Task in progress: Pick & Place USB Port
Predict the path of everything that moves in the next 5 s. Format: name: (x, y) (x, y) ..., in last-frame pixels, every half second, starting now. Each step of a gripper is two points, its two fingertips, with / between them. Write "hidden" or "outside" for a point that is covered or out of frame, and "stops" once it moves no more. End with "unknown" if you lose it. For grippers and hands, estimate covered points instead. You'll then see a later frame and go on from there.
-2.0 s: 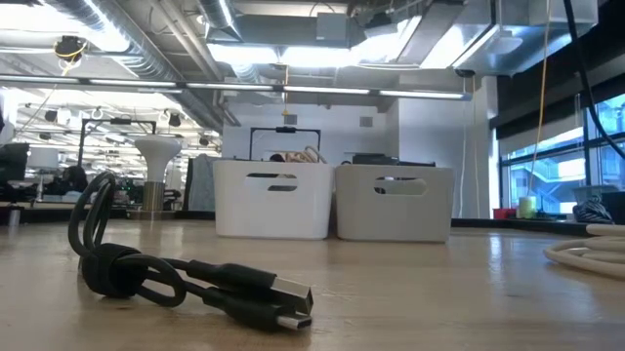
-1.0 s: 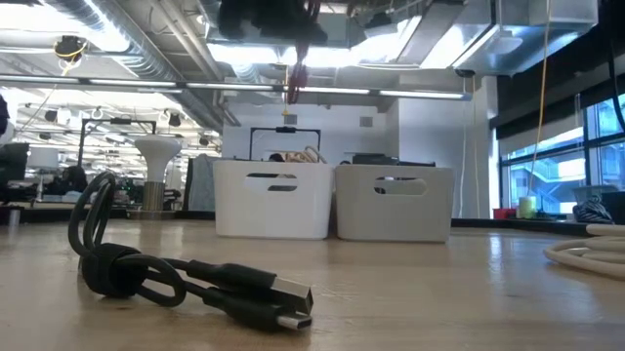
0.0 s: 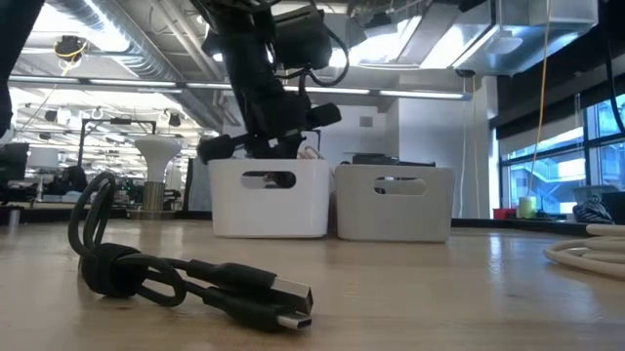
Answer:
black USB cable: (176, 265) (176, 265) (176, 265) (176, 265) (176, 265) (176, 265) (176, 265) (176, 265) (176, 265) (188, 254) (219, 224)
robot's left gripper: (290, 196)/(290, 196) (299, 192)/(290, 197) (308, 121)/(300, 127) (209, 13)/(209, 3) (90, 114)/(92, 105) outside outside (84, 162)/(31, 151) (120, 227)/(78, 231) (100, 223)/(50, 222) (129, 196)/(85, 192)
robot's right gripper: outside/(462, 10) outside/(462, 10) (459, 2)/(465, 13) (485, 15)/(489, 28) stops

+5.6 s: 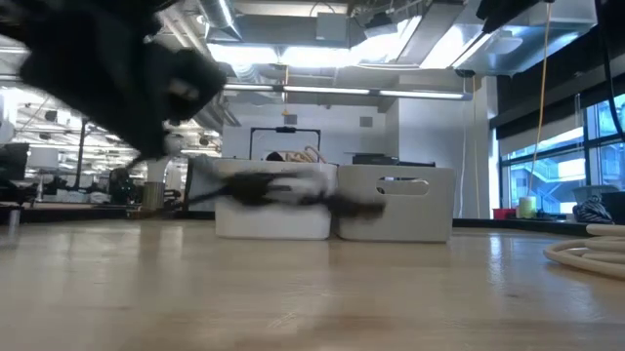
black USB cable: (256, 189) (352, 103) (430, 36) (429, 41) (432, 32) (436, 26) (426, 51) (404, 85) hidden hidden hidden
robot's left gripper: (153, 159)/(152, 159) (334, 52)/(334, 52) (362, 25)/(362, 24) (355, 42)/(355, 42) (362, 28)/(362, 28) (369, 11)/(368, 11) (369, 8)/(367, 4) (355, 28)/(354, 22) (351, 10)/(349, 4) outside outside
robot's right gripper: (481, 18)/(486, 32) outside/(446, 2) (451, 22)/(438, 48) (461, 15)/(446, 50) (460, 16)/(445, 50) (458, 34)/(455, 41) (436, 52)/(436, 54) (402, 93)/(404, 94) (384, 137)/(387, 138) (393, 214)/(396, 215) (385, 211)/(401, 211)

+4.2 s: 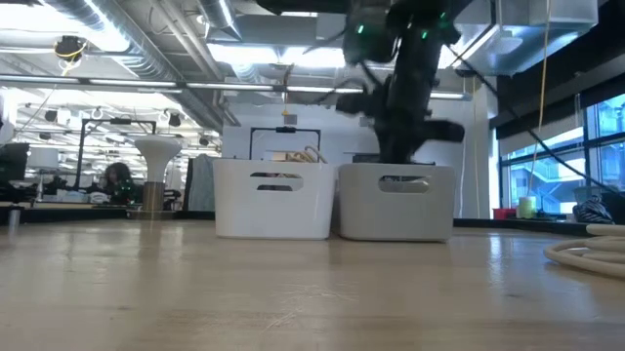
coiled white cable: (598, 252) (598, 252) (598, 252) (598, 252) (598, 252) (598, 252) (596, 252) (596, 191) (524, 142) (433, 101) (356, 76)
robot's left gripper: (349, 7)/outside outside outside outside outside outside outside outside (308, 33)/(299, 28) (289, 46)/(280, 43) (275, 70)/(267, 69)
robot's right gripper: (387, 176)/(389, 177) (391, 216)/(398, 216) (381, 166)/(397, 167) (568, 18)/(565, 42) outside outside outside outside outside (402, 44)/(402, 47) (352, 64)/(352, 68)

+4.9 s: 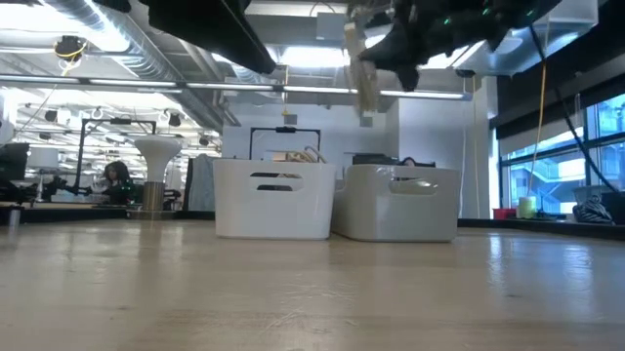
coiled white cable: (361, 68) (336, 109) (325, 145) (319, 156) (314, 162) stops
robot's left gripper: (273, 70)/(265, 69) (273, 75)/(267, 72) (273, 74)/(268, 72) (274, 73)/(269, 71) (274, 73)/(269, 71) (274, 74)/(269, 71) (272, 74)/(267, 70) (237, 98)/(226, 87) outside outside outside
robot's right gripper: (360, 60)/(360, 63) (332, 95)/(333, 98) (325, 133)/(326, 136) (317, 167)/(317, 170) (316, 163)/(318, 177) (315, 164)/(319, 180) (331, 160)/(339, 172) (395, 105)/(399, 116) (459, 88)/(460, 97) stops

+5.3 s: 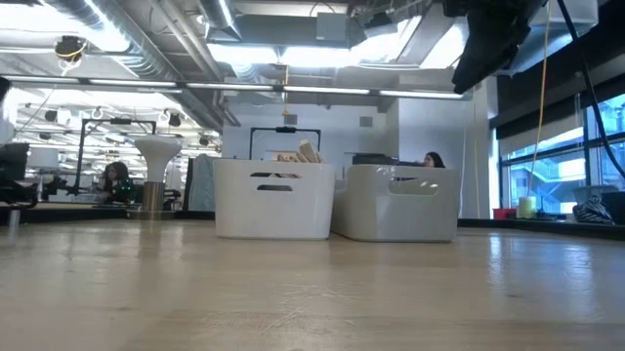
coiled gray cable: hidden hidden hidden hidden (183, 39) (271, 29) (280, 118) (277, 173) hidden hidden hidden
white plastic bin: (274, 199) (274, 199) (274, 199) (274, 199) (274, 199) (274, 199) (274, 199) (274, 199) (283, 199) (295, 200) (297, 200)
gray plastic bin: (396, 203) (396, 203) (396, 203) (396, 203) (396, 203) (396, 203) (396, 203) (396, 203) (402, 203) (409, 203) (410, 203)
robot's left gripper: outside outside outside outside (147, 79)/(148, 78) (277, 34)/(275, 35) (285, 122)/(283, 123) (273, 183)/(270, 184) (282, 203)/(276, 205) (307, 192)/(299, 197) (298, 104)/(293, 110)
robot's right gripper: (456, 84)/(457, 93) (456, 84)/(458, 93) (456, 84)/(458, 93) (456, 84)/(458, 93) (446, 77)/(447, 87) (446, 77)/(447, 86) (458, 102)/(458, 109) (461, 122)/(461, 127) (457, 119)/(457, 125) (457, 120)/(457, 125) (483, 132)/(482, 136)

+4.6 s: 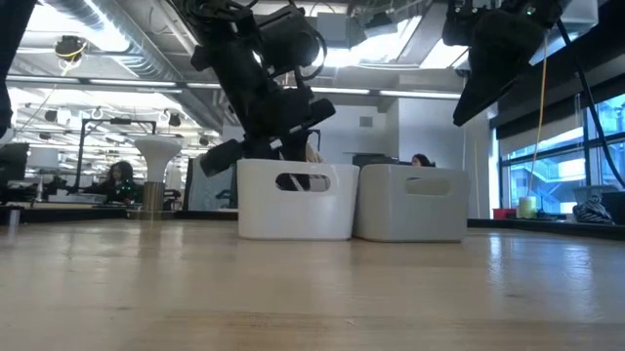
robot's left gripper: (306, 191)/(298, 197) (285, 78)/(283, 83) (174, 81)/(172, 75) (182, 1)/outside outside (169, 106)/(169, 106) (195, 115)/(195, 115) (177, 125)/(176, 125) (166, 123)/(166, 123) stops
robot's right gripper: (457, 119)/(457, 125) (504, 136)/(504, 142) outside outside outside outside outside outside outside outside outside

